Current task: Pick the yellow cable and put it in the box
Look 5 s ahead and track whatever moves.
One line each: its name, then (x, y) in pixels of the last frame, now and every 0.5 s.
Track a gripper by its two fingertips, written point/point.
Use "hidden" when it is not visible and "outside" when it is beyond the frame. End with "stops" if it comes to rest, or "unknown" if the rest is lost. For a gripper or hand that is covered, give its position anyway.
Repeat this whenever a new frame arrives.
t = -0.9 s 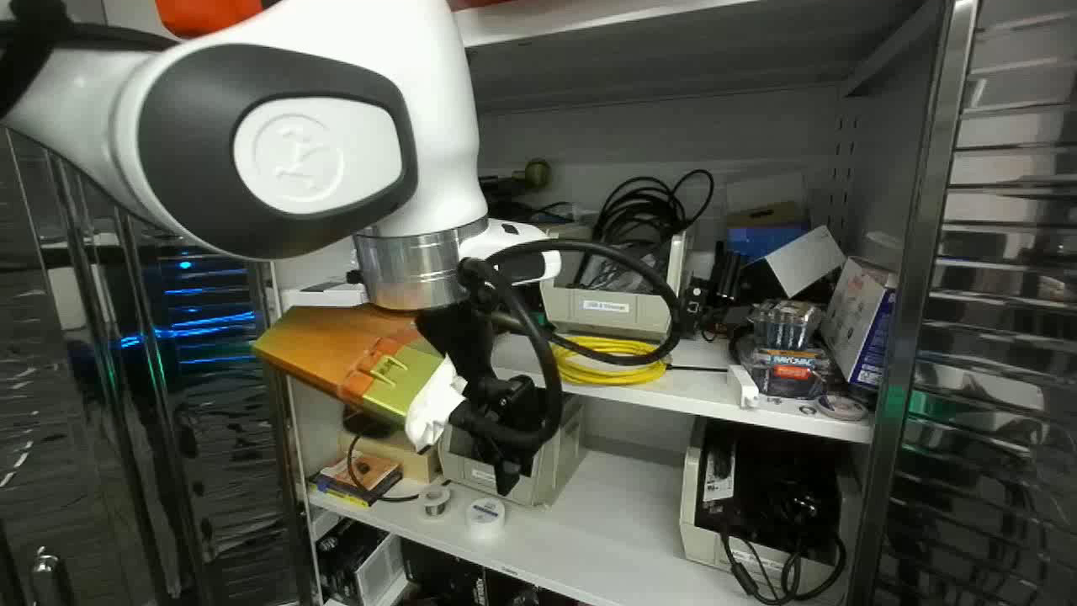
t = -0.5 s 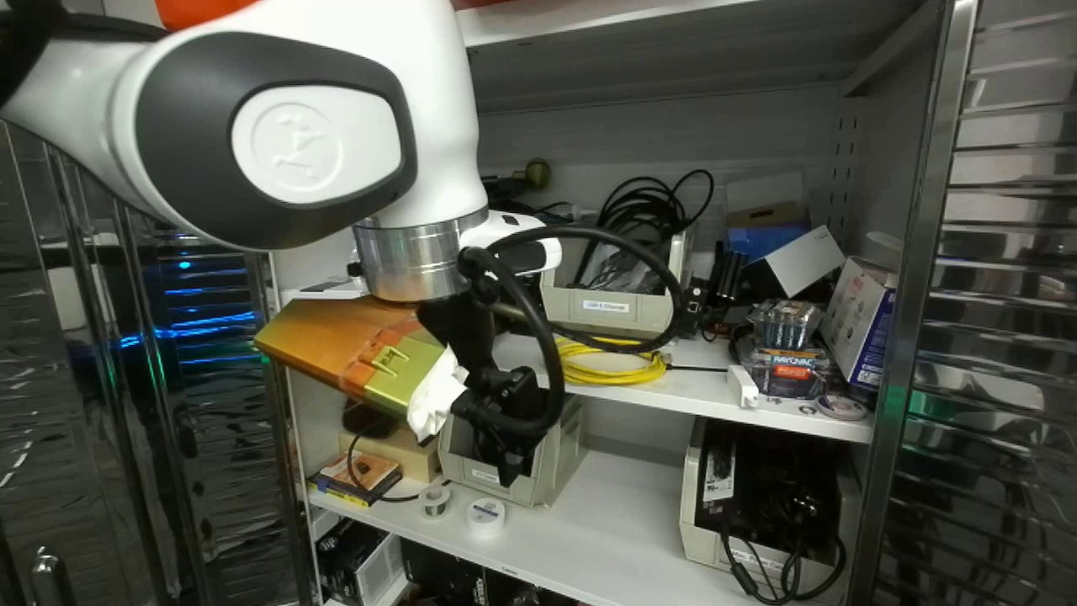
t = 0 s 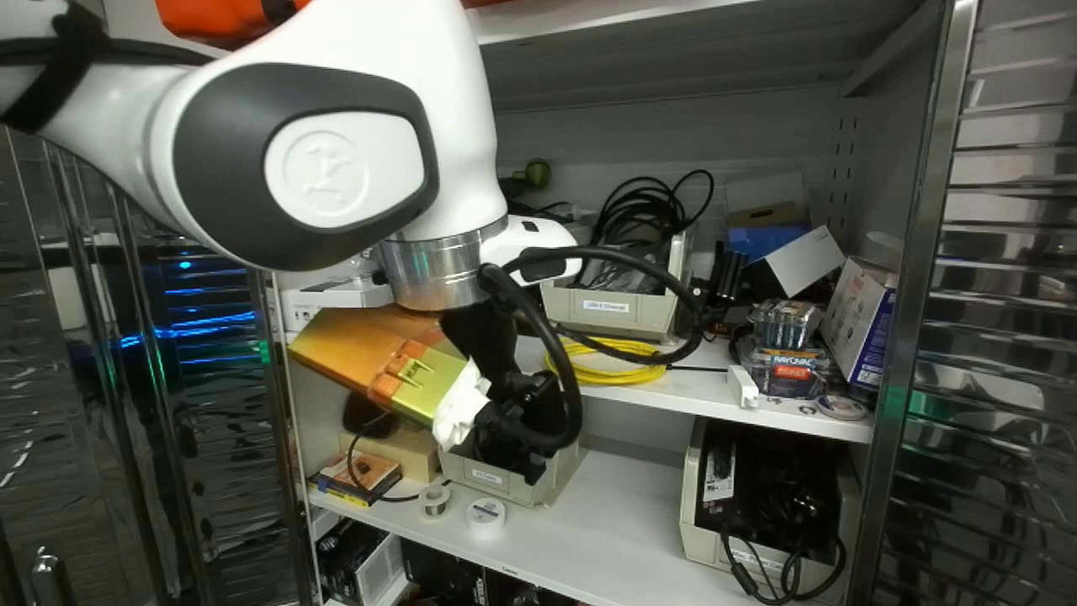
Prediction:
coiled yellow cable: (608, 359) (608, 359) (608, 359) (608, 359) (608, 359) (608, 359) (603, 363) (593, 357) (581, 342) (568, 328) (576, 298)
gripper: (531, 474)/(457, 439) (618, 402)/(553, 373) (647, 376)/(594, 349) (660, 369)/(610, 348) (657, 384)/(607, 364) (655, 394)/(606, 374) (644, 390)/(622, 380) (646, 387)/(637, 383) (643, 357)/(635, 354) (618, 330)/(610, 328) (619, 290)/(611, 288)

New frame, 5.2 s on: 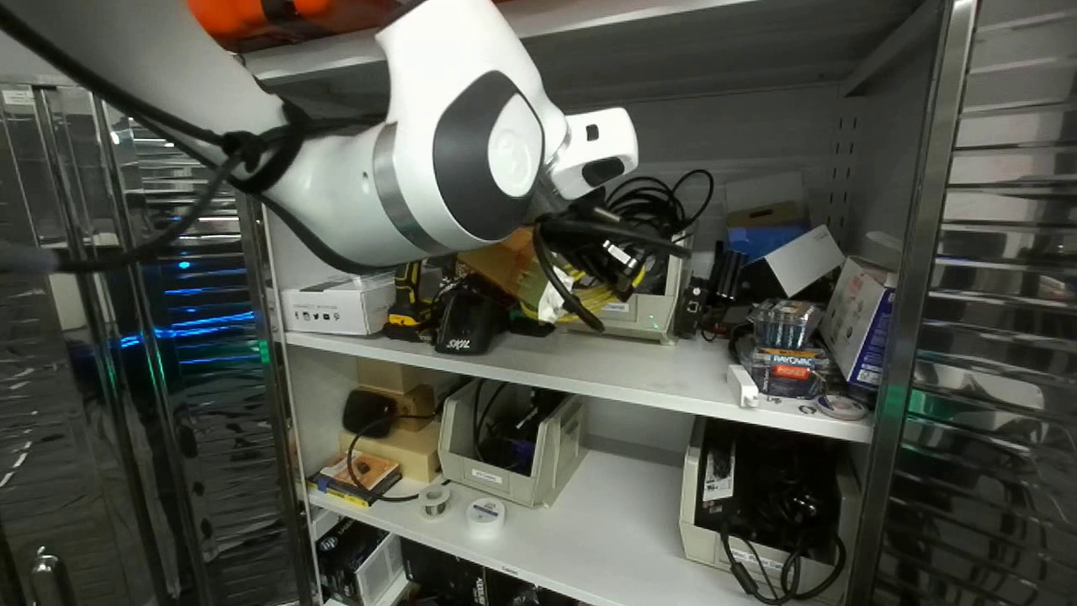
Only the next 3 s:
coiled yellow cable: (581, 284) (617, 236) (633, 219) (629, 241) (620, 260) stops
gripper: (626, 294)/(618, 290) (647, 239)/(641, 235) (652, 223)/(646, 220) (651, 259)/(641, 254) (657, 240)/(623, 223) (608, 263)/(563, 243) (569, 296)/(509, 275)

